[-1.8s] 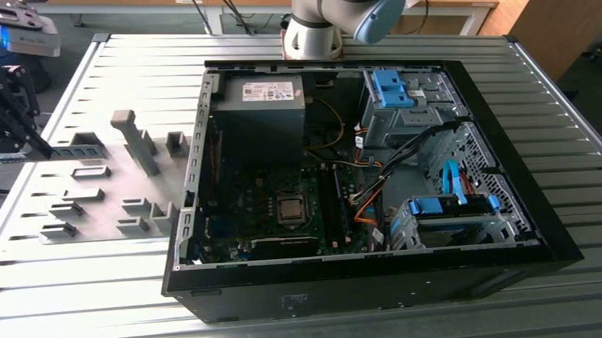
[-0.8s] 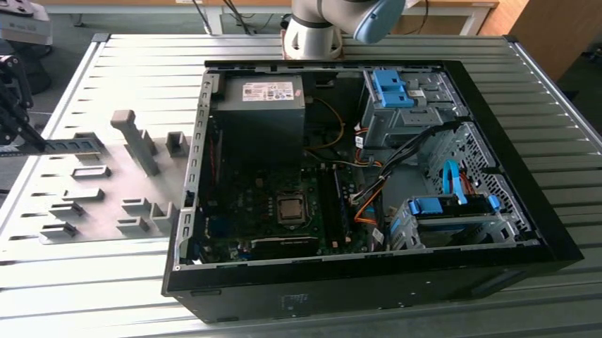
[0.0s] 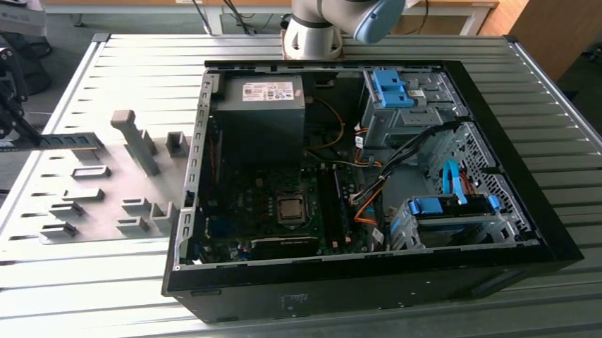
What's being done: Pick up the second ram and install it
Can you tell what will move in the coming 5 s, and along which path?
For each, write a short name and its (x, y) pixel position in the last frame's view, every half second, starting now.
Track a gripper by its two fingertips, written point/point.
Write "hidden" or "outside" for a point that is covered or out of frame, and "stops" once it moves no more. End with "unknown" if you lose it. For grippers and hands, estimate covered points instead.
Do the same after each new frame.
blue RAM stick: (34, 143) (29, 138) (24, 133) (20, 129) (16, 124) (12, 120) (8, 116) (5, 112) (2, 108) (1, 104) (0, 101)
gripper: (38, 143)/(37, 145) (35, 140)/(34, 142) (32, 136)/(31, 139) (26, 129)/(24, 132) (23, 125)/(21, 128) (19, 122)/(18, 124) (16, 118)/(14, 120) (13, 114)/(11, 116) (9, 110)/(8, 113) (6, 106)/(4, 109) (4, 104)/(2, 106)

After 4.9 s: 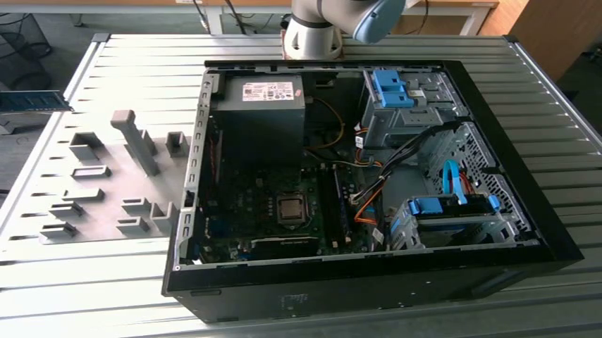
blue RAM stick: (0, 101) (0, 101) (1, 101) (3, 101) (6, 101) (8, 101) (10, 101) (12, 101) (15, 101) (17, 101) (20, 100)
gripper: (4, 104)/(2, 106) (4, 104)/(2, 106) (7, 104)/(5, 106) (10, 104)/(9, 106) (13, 104)/(11, 106) (15, 104)/(13, 106) (17, 104)/(16, 106) (19, 104)/(18, 106) (21, 103)/(20, 106) (24, 103)/(22, 106) (27, 103)/(25, 106)

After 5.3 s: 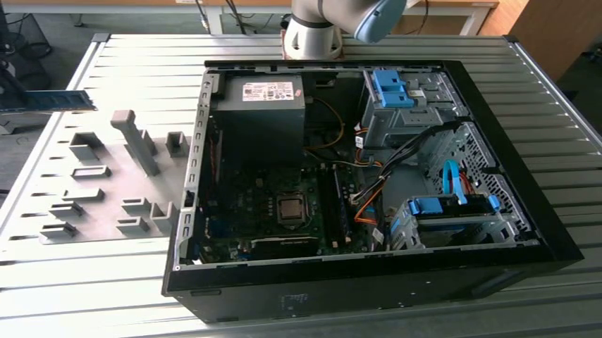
blue RAM stick: (22, 100) (24, 100) (27, 100) (29, 100) (32, 100) (34, 100) (37, 100) (39, 100) (41, 100) stops
gripper: (28, 103)/(26, 106) (31, 103)/(29, 106) (33, 103)/(32, 106) (36, 103)/(34, 106) (38, 103)/(37, 106) (41, 103)/(39, 106) (43, 103)/(42, 106) (45, 103)/(44, 106) (48, 103)/(46, 106) stops

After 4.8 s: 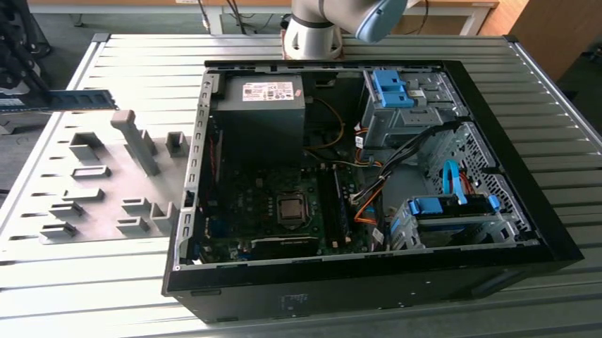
blue RAM stick: (45, 100) (48, 100) (51, 100) (54, 100) (57, 100) (61, 100) (65, 100) (71, 100) (77, 100) (82, 100) (87, 100)
gripper: (51, 103)/(49, 106) (54, 103)/(52, 106) (56, 103)/(55, 106) (59, 103)/(57, 106) (61, 103)/(60, 106) (65, 103)/(64, 105) (70, 103)/(68, 105) (76, 103)/(74, 105) (81, 103)/(80, 105) (85, 102)/(84, 105) (90, 102)/(89, 105)

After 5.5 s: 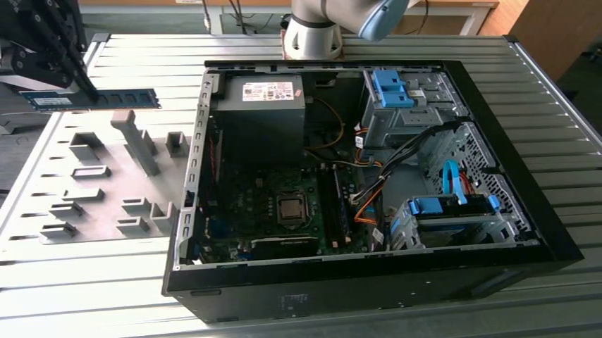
blue RAM stick: (92, 100) (97, 100) (103, 99) (110, 99) (116, 99) (120, 99) (125, 99) (131, 99) (138, 98) (144, 98) (151, 98)
gripper: (95, 102)/(94, 105) (100, 102)/(99, 105) (106, 102)/(105, 105) (112, 102)/(111, 105) (117, 102)/(116, 105) (122, 102)/(121, 104) (126, 102)/(125, 104) (130, 102)/(129, 104) (135, 102)/(135, 104) (143, 101)/(142, 104) (150, 101)/(150, 104)

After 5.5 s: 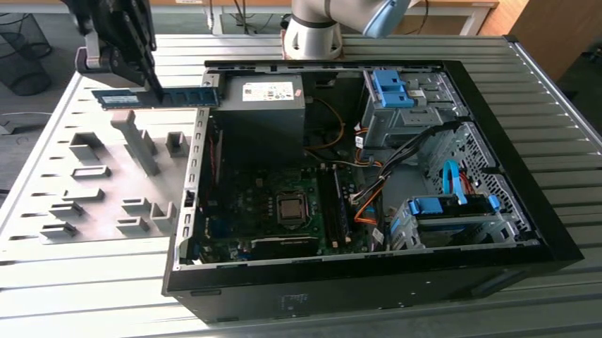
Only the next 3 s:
blue RAM stick: (158, 98) (166, 98) (173, 98) (179, 97) (185, 97) (192, 97) (200, 97)
gripper: (158, 101)/(157, 104) (165, 101)/(164, 104) (172, 101)/(171, 104) (178, 101)/(178, 103) (184, 101)/(184, 103) (190, 101)/(190, 103) (197, 100)/(197, 103)

